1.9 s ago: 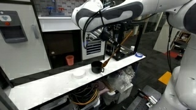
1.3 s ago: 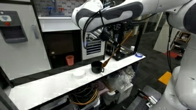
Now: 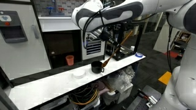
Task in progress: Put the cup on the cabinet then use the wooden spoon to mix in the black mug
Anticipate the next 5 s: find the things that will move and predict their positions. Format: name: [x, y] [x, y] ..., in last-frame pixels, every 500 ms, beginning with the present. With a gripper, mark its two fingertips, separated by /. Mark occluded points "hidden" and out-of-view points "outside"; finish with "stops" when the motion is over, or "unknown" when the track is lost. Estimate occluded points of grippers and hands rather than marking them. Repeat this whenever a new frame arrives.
wooden spoon: [117, 49] [116, 43] [112, 39] [107, 40] [104, 42] [102, 44] [102, 45] [102, 45] [101, 47] [100, 50] [100, 52]
gripper: [119, 46]/[120, 47] [119, 40]/[119, 41] [113, 37]/[114, 37] [107, 39]/[108, 39] [105, 41]/[105, 42] [104, 44]/[105, 44] [103, 44]/[104, 45] [103, 44]/[104, 45] [103, 47]/[103, 47] [102, 49]/[103, 49] [102, 51]/[103, 52]

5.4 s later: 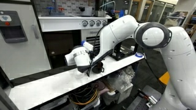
wooden spoon: [100, 53] [100, 55] [100, 55] [99, 56] [98, 55] [97, 55] [99, 55] [100, 55] [99, 56] [97, 57] [95, 55]
gripper: [101, 51]/[102, 51] [102, 51]/[103, 52] [101, 53]/[102, 53] [98, 53]/[99, 54] [95, 54]/[96, 55] [96, 54]/[97, 55] [100, 54]/[101, 54] [100, 52]/[101, 52] [99, 53]/[100, 54] [96, 54]/[97, 55] [92, 55]/[94, 55]

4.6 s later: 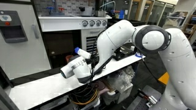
black mug: [97, 68] [94, 67] stops
gripper: [95, 55]/[97, 55] [92, 55]/[93, 55] [93, 55]/[95, 55] [96, 53]/[97, 54] [97, 53]/[98, 53] [97, 53]/[98, 54] [95, 54]/[96, 54] [92, 55]/[93, 55] [91, 55]/[92, 55] [94, 54]/[95, 54] [96, 54]/[97, 54]

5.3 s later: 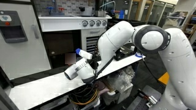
gripper: [96, 54]/[97, 54] [95, 54]/[96, 54] [93, 54]/[94, 55] [91, 54]/[92, 55] [91, 54]/[92, 55] [92, 54]/[93, 54] [95, 53]/[96, 54] [96, 53]/[97, 54] [94, 54]/[95, 54] [92, 54]/[93, 54] [91, 54]/[93, 54]

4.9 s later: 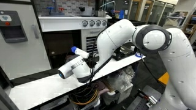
wooden spoon: [93, 56] [94, 53] [97, 47] [100, 41] [101, 43] [106, 46] [112, 51] [115, 53] [115, 54] stops
gripper: [91, 54]/[92, 54] [93, 51]/[94, 51] [98, 43]/[99, 44] [100, 39]/[101, 40] [101, 41]/[102, 42] [107, 44]/[108, 44] [114, 48]/[115, 49] [118, 52]/[119, 53] stops

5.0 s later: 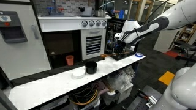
wooden spoon: [115, 54] [115, 56] [115, 59] [113, 61] [111, 64] [110, 66] [109, 67] stops
gripper: [118, 53]/[119, 54] [118, 55]/[119, 56] [118, 58]/[118, 58] [116, 60]/[117, 61] [114, 63]/[115, 63] [113, 65]/[114, 66] [113, 67]/[114, 67] [113, 67]/[114, 68] [111, 62]/[114, 65] [111, 53]/[118, 58] [111, 44]/[120, 50]

